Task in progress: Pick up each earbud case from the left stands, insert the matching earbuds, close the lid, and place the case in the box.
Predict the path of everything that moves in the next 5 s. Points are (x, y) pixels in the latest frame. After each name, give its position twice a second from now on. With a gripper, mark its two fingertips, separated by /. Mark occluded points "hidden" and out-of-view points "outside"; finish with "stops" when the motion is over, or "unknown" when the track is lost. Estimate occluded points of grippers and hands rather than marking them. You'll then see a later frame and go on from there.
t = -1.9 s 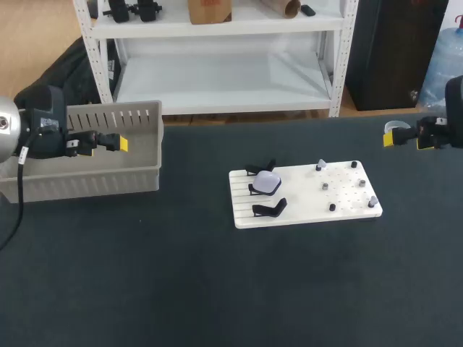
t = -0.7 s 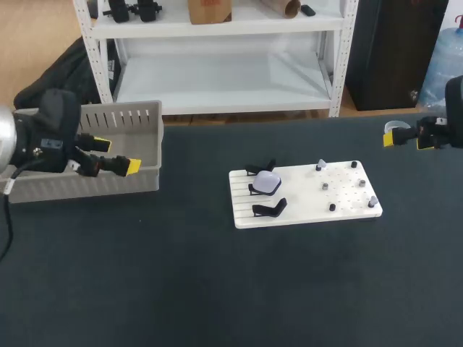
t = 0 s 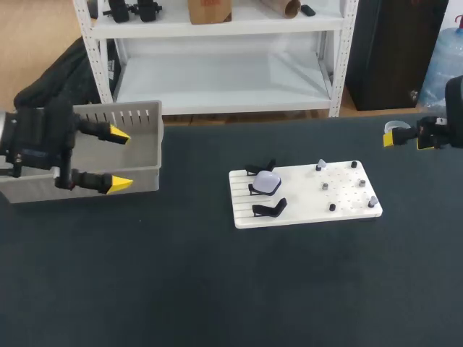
lavender earbud case: (266, 182) (266, 182) (266, 182) (266, 182) (266, 182) (266, 182) (266, 182) (266, 182) (267, 181) (265, 178) (262, 160)
robot's left gripper: (129, 141)/(130, 181) (187, 143)/(184, 180) (226, 150)/(221, 184) (229, 149)/(230, 179) (237, 162)/(244, 192) (247, 168)/(255, 196) (256, 174)/(261, 191) (262, 178)/(266, 190) (263, 181)/(266, 190) (262, 181)/(264, 188) (261, 163)/(262, 170)

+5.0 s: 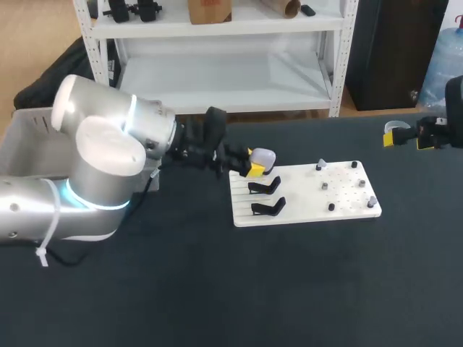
lavender earbud case: (262, 160) (275, 155) (286, 154) (290, 154) (272, 144) (257, 134) (252, 134) stops
robot's left gripper: (261, 163)/(262, 170) (272, 153)/(274, 161) (286, 154)/(287, 163) (289, 158)/(291, 167) (278, 152)/(279, 159) (258, 138)/(260, 145) (255, 141)/(256, 148) stops
robot's right gripper: (387, 142)/(418, 145) (350, 151)/(382, 151) (308, 164)/(338, 161) (302, 159)/(332, 156) (325, 161)/(355, 153) (359, 190)/(392, 175) (368, 207)/(407, 188) (374, 213)/(398, 198) (369, 212)/(386, 202) (370, 208)/(384, 199) (371, 207)/(380, 202)

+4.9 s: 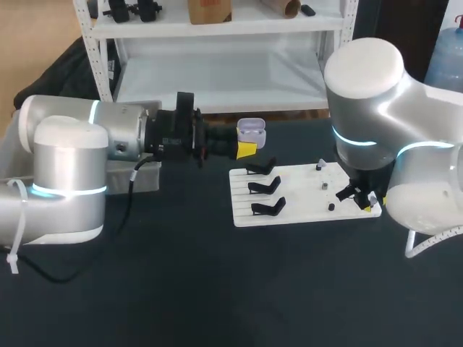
lavender earbud: (373, 201) (373, 200) (361, 173) (336, 144) (325, 137) (293, 129) (261, 121) (260, 124) stops
robot's right gripper: (370, 207)/(381, 201) (373, 205)/(380, 202) (362, 182)/(369, 178) (332, 150)/(339, 146) (327, 144)/(334, 139) (282, 129)/(292, 127) (258, 121)/(266, 122) (256, 124)/(264, 124) (258, 131)/(267, 132) (258, 129)/(266, 130) (257, 128)/(265, 130)

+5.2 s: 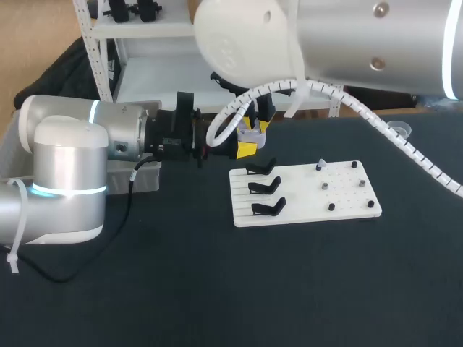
robot's right gripper: (257, 128)/(265, 130) (255, 128)/(263, 130) (255, 130)/(263, 132) (256, 133)/(263, 135) (252, 128)/(264, 131) (262, 129)/(284, 127) (310, 145)/(331, 146) (315, 159)/(334, 162) (319, 167)/(335, 171) (318, 164)/(334, 169) (319, 168)/(328, 171)

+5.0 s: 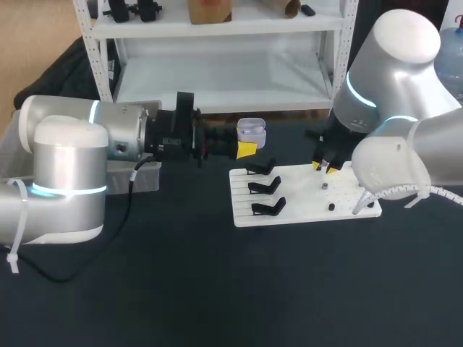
lavender earbud: (323, 164) (322, 164) (320, 164) (319, 164) (320, 164) (319, 163) (310, 155) (301, 148) (279, 130) (250, 117) (248, 121)
robot's right gripper: (319, 168)/(328, 171) (319, 168)/(326, 170) (315, 165)/(327, 169) (315, 167)/(322, 169) (314, 168)/(328, 172) (317, 169)/(324, 171) (319, 154)/(326, 156) (314, 145)/(322, 146) (274, 139)/(282, 137) (241, 119)/(249, 115) (244, 125)/(251, 122)

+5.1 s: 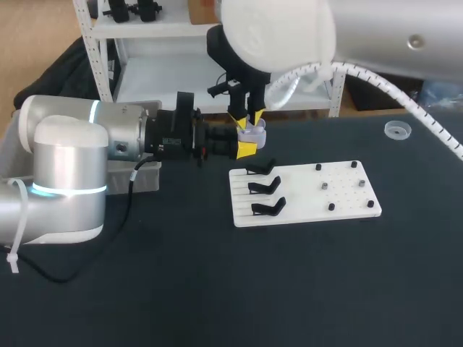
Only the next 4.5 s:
robot's right gripper: (245, 127)/(252, 123) (247, 130)/(254, 127) (246, 131)/(252, 128) (244, 135)/(252, 131) (240, 133)/(254, 127) (243, 128)/(257, 122) (258, 140)/(258, 139) (253, 135)/(253, 134) (254, 113)/(257, 112) (256, 113)/(264, 110)

